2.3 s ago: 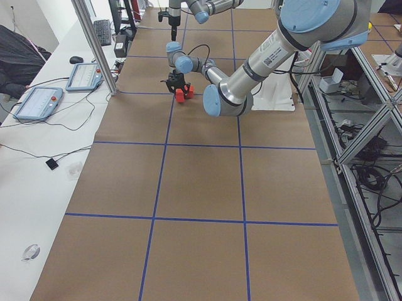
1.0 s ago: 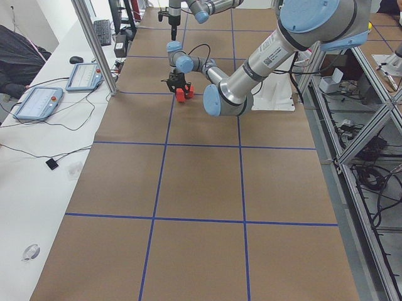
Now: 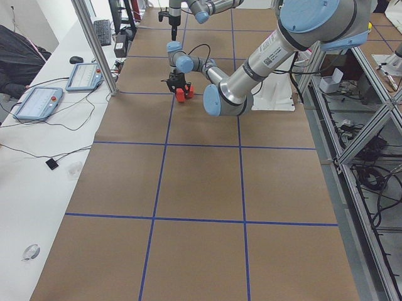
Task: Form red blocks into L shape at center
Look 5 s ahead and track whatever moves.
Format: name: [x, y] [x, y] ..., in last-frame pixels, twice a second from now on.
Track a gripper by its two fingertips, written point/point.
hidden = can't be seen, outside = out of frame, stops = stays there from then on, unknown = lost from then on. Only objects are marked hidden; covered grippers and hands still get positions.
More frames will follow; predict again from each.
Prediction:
robot's left gripper: [185, 98]/[177, 98] [185, 98]/[177, 97] [185, 98]/[177, 97] [186, 97]/[176, 97] [186, 96]/[174, 95] [182, 92]/[168, 91] [176, 98]/[165, 92] [162, 127]/[158, 116] [147, 154]/[152, 140] [153, 190]/[161, 171] [167, 215]/[172, 193]
robot's right gripper: [174, 46]/[175, 39] [174, 46]/[175, 39] [174, 46]/[175, 40] [174, 46]/[175, 40] [174, 45]/[174, 39] [172, 42]/[173, 36] [172, 42]/[172, 36] [170, 32]/[171, 26] [172, 16]/[173, 11] [180, 7]/[181, 3] [189, 4]/[190, 1]

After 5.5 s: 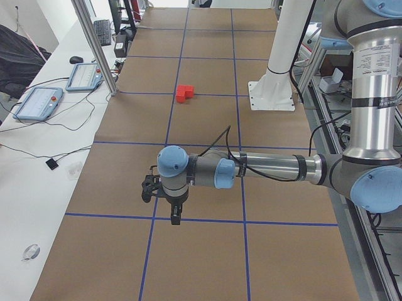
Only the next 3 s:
robot's right gripper: [193, 5]/[195, 1] [199, 2]/outside stops

